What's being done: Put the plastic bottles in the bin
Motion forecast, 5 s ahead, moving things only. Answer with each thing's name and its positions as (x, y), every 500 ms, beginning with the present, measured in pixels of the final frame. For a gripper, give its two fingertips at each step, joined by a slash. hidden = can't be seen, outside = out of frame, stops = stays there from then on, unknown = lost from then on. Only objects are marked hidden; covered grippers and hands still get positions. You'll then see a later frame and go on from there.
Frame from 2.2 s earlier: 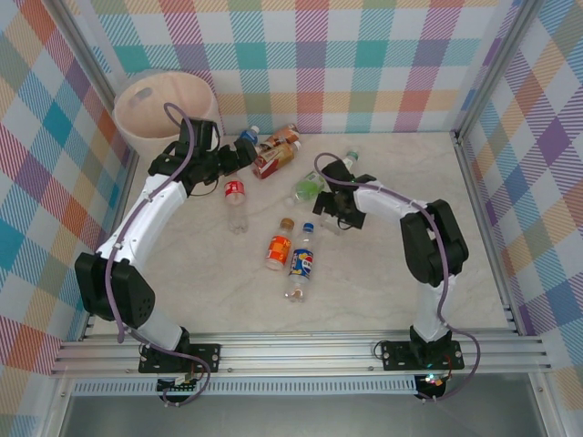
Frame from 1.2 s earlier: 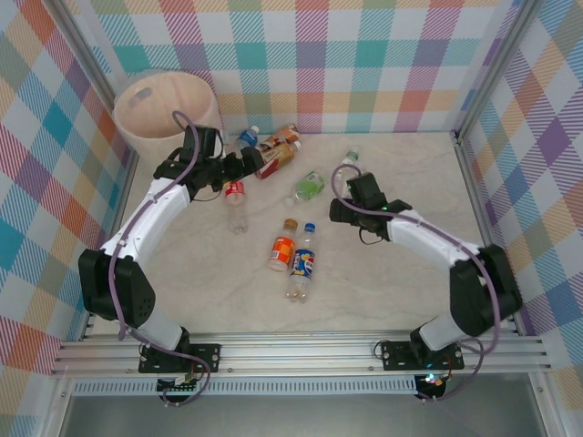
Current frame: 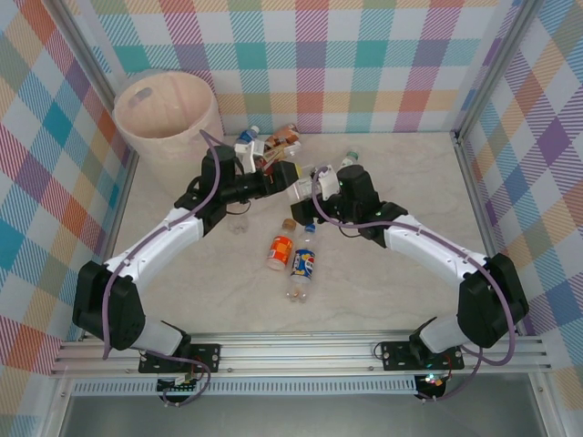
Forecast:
clear bottle with white label: (298, 188) (295, 190) (293, 190) (280, 182) (254, 149) (217, 113) (176, 93) (167, 105) (173, 121) hidden (177, 131)
robot's left gripper: (283, 180)/(301, 172) (282, 181)/(299, 176) (284, 179)/(296, 175) (266, 171)/(278, 165) (242, 143)/(255, 136) (196, 95)/(211, 85) (149, 79)/(165, 68) (147, 99)/(163, 83) (155, 106)/(175, 84) (164, 98)/(190, 76) (224, 135)/(256, 123)
robot's right gripper: (293, 206)/(313, 195) (289, 215)/(306, 201) (288, 217)/(309, 200) (301, 209)/(326, 190) (313, 191)/(343, 180) (314, 189)/(345, 179) (314, 189)/(345, 180) (314, 190)/(344, 182) (317, 190)/(347, 184) (331, 189)/(362, 193) (334, 195)/(365, 202)

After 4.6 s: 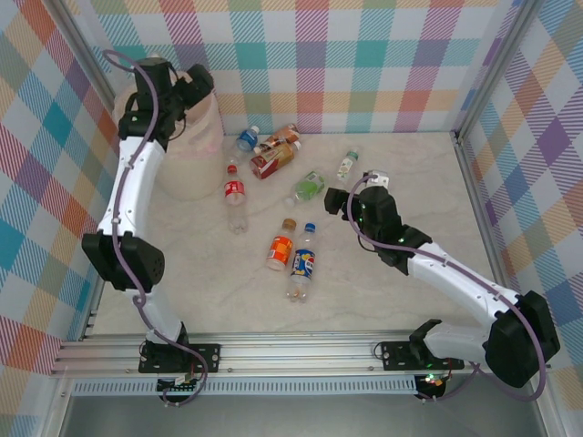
orange-label bottle with gold cap: (281, 246) (281, 246) (281, 246) (281, 245) (278, 243) (272, 238) (272, 218) (275, 188) (273, 142) (222, 99) (171, 81)
robot's left gripper: (176, 98)/(203, 77) (231, 151)/(263, 141) (240, 212)/(272, 211) (262, 237)/(289, 243) (261, 241)/(285, 247) (261, 242)/(278, 245) (262, 233)/(279, 234) (269, 201)/(285, 200) (271, 150)/(287, 146) (224, 106)/(241, 99) (163, 93)/(181, 82)
robot's right gripper: (333, 191)/(364, 197) (333, 196)/(364, 202) (330, 202)/(360, 209) (328, 206)/(357, 214) (327, 208)/(356, 215) (326, 209)/(355, 217) (324, 209)/(353, 215) (311, 203)/(338, 204) (308, 200)/(336, 200) stops

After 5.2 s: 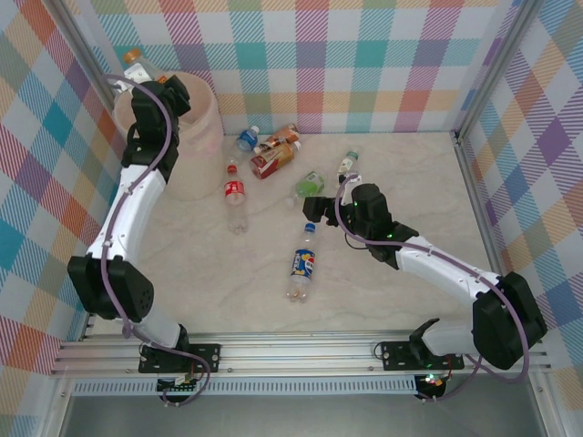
Pepsi bottle with blue cap: (302, 264) (302, 264) (302, 264) (302, 264) (302, 264) (302, 264) (304, 258) (306, 243) (309, 229) (315, 208) (310, 191)
robot's left gripper: (151, 93)/(168, 81) (135, 110)/(154, 96) (127, 116)/(157, 94) (159, 111)/(191, 92) (193, 145)/(224, 128) (195, 171)/(225, 154) (192, 176)/(222, 159) (194, 180)/(224, 163) (210, 181)/(240, 168) (257, 196)/(276, 196) (291, 203)/(314, 216)
robot's right gripper: (306, 200)/(333, 200) (309, 201)/(336, 200) (310, 201)/(337, 201) (321, 201)/(350, 206) (326, 219)/(356, 224) (293, 264)/(322, 257) (288, 256)/(312, 251) (291, 240)/(309, 239) (299, 215)/(315, 216) (319, 182)/(332, 187) (306, 170)/(317, 172)

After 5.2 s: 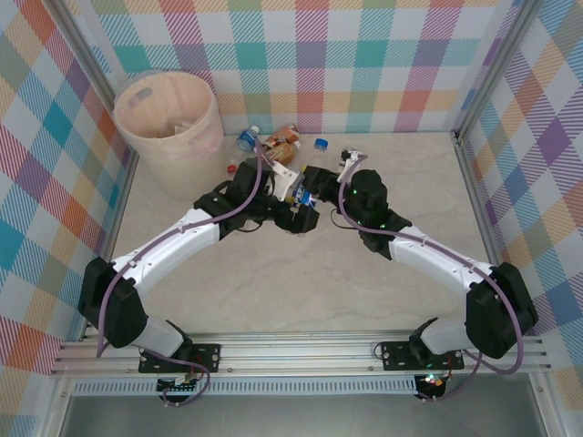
Pepsi bottle with blue cap: (307, 187) (302, 181) (264, 148) (205, 96) (186, 93) (168, 90) (168, 106) (168, 122) (168, 128) stops
robot's left gripper: (294, 204)/(318, 217) (298, 200)/(311, 207) (267, 188)/(281, 192) (209, 122)/(228, 121) (154, 86)/(174, 79) (165, 100)/(189, 90) (166, 105)/(198, 92) (191, 104)/(226, 92) (231, 143)/(266, 138) (227, 182)/(260, 178) (219, 201)/(248, 195)
robot's right gripper: (303, 168)/(314, 171) (303, 163)/(319, 170) (323, 153)/(339, 163) (329, 164)/(349, 173) (331, 165)/(351, 175) (332, 169)/(352, 180) (332, 170)/(353, 181) (333, 169)/(354, 181) (334, 172)/(357, 183) (332, 177)/(355, 189) (332, 177)/(355, 189)

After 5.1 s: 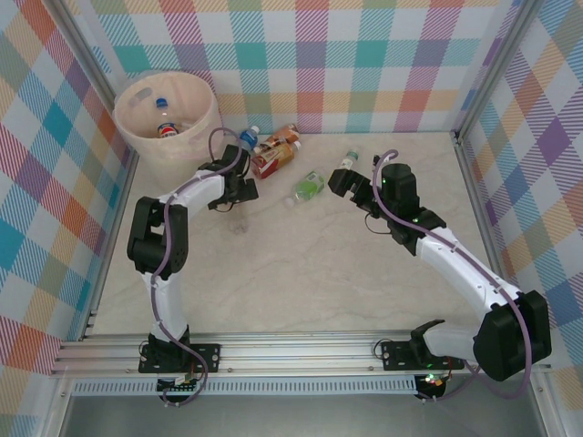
Coca-Cola bottle with red cap: (236, 199) (237, 199) (240, 198) (246, 189) (255, 168) (248, 137) (216, 96) (174, 68) hidden hidden (179, 111)
robot's left gripper: (218, 201)/(247, 194) (225, 202)/(249, 197) (232, 200)/(249, 197) (242, 192)/(259, 190) (251, 169)/(269, 168) (246, 132)/(265, 132) (207, 86)/(230, 84) (157, 61)/(180, 55) (144, 82)/(165, 75) (143, 98)/(172, 85) (151, 102)/(181, 87)
robot's right gripper: (332, 177)/(355, 189) (333, 179)/(356, 191) (331, 179)/(354, 190) (325, 177)/(347, 184) (321, 178)/(343, 183) (310, 183)/(332, 183) (303, 189)/(325, 187) (305, 189)/(328, 186) stops

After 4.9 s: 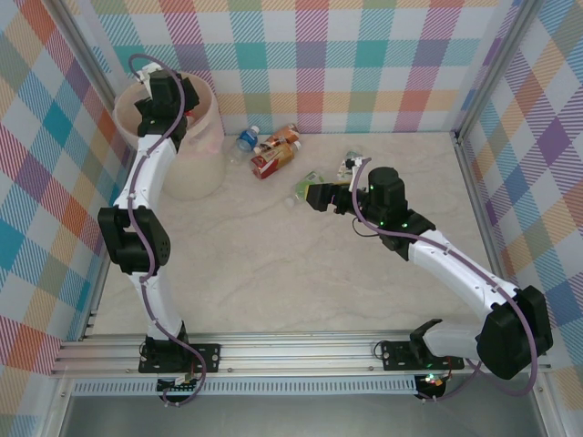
clear bottle with green neck band: (345, 168) (345, 168) (345, 168) (344, 168) (344, 168) (349, 170) (327, 162) (285, 164) (273, 164) (267, 154) (211, 113)
robot's left gripper: (148, 102)/(179, 87) (154, 96)/(184, 77) (177, 106)/(201, 87) (194, 166)/(214, 146) (191, 177)/(213, 156) (199, 177)/(221, 159) (242, 169)/(261, 159) (268, 158)/(288, 148) (272, 158)/(284, 152) (267, 147)/(275, 142) (201, 95)/(213, 90)
robot's right gripper: (307, 188)/(331, 186) (314, 186)/(340, 187) (337, 177)/(365, 187) (331, 168)/(356, 177) (336, 172)/(356, 179) (343, 182)/(359, 185) (323, 175)/(337, 174) (288, 200)/(295, 195) (282, 200)/(289, 194) (280, 202)/(291, 192) (299, 187)/(323, 175)

